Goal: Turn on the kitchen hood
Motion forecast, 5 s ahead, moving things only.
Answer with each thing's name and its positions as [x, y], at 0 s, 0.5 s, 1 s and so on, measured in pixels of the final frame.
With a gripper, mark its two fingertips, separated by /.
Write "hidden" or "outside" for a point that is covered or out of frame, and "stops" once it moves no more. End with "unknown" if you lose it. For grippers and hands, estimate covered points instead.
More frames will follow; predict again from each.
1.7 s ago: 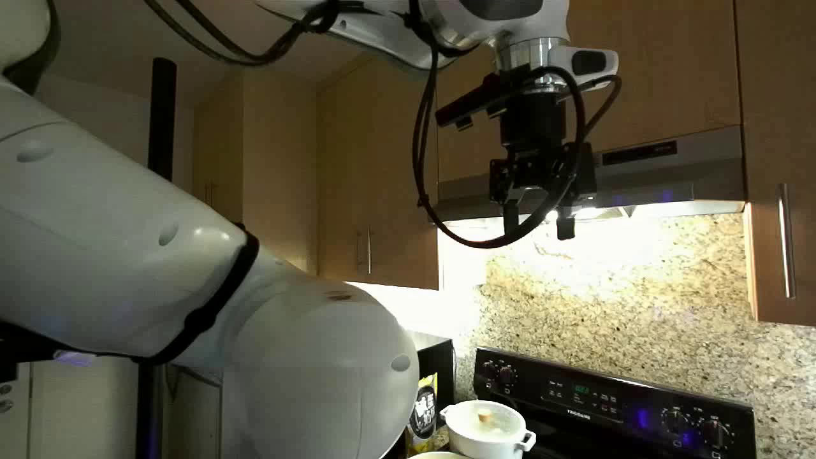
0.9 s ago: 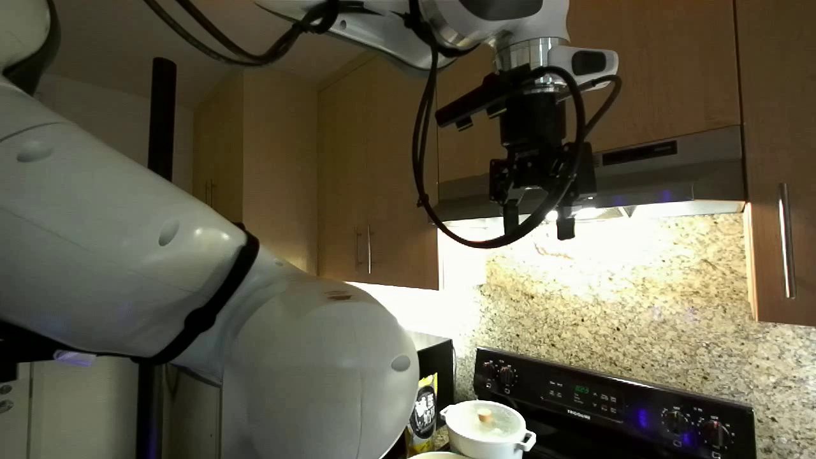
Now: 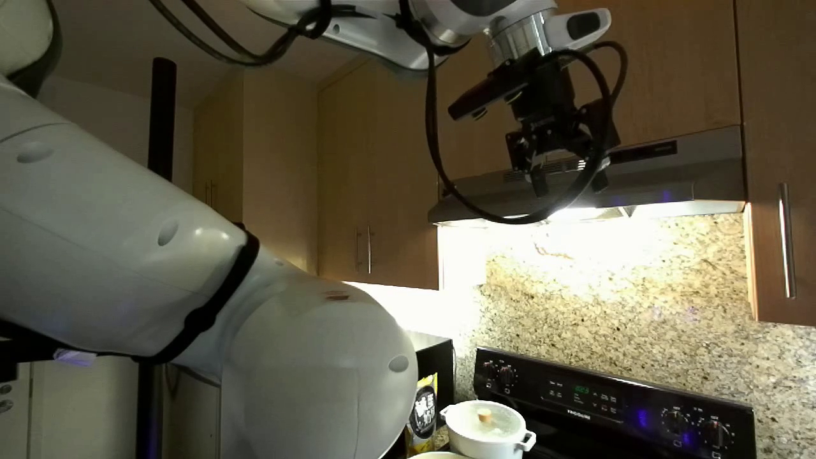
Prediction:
gripper: [600, 192]/[547, 197] [617, 143]/[563, 157] [611, 150]/[559, 165] [611, 151]/[559, 165] [612, 164]/[564, 176] [641, 117]/[590, 135] [633, 126]/[583, 142] [632, 131]/[583, 148] [640, 149]/[593, 164] [648, 142]/[603, 157] [647, 147]/[604, 161]

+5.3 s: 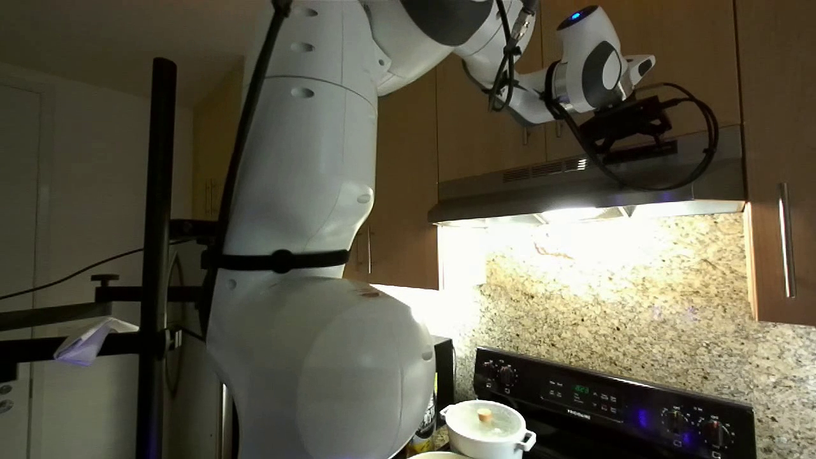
gripper: [658, 147]/[614, 160] [661, 148]/[617, 160] [662, 149]/[618, 160] [663, 151]/[619, 161] [686, 154]/[640, 164] [684, 156]/[637, 163] [661, 125]/[616, 132] [650, 102]/[605, 110] [642, 120]/[596, 125] [635, 135]/[587, 143] [582, 167]/[539, 172]

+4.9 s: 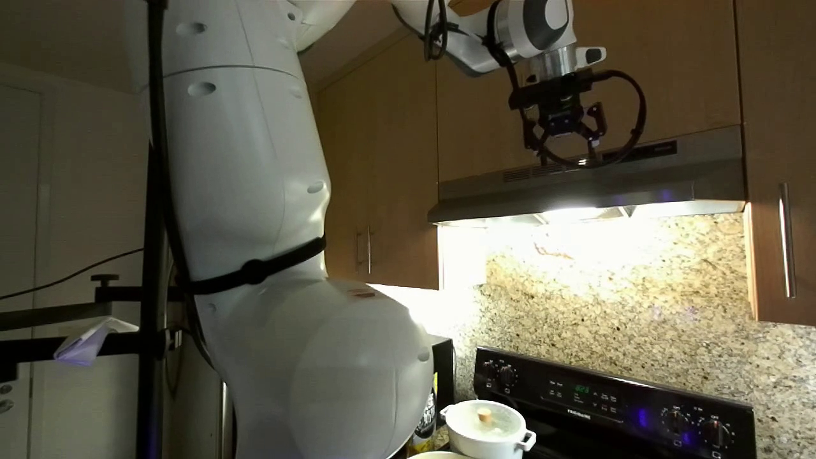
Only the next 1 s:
gripper: [590, 160]/[546, 166] [551, 205]/[510, 205] [543, 229]/[503, 226]

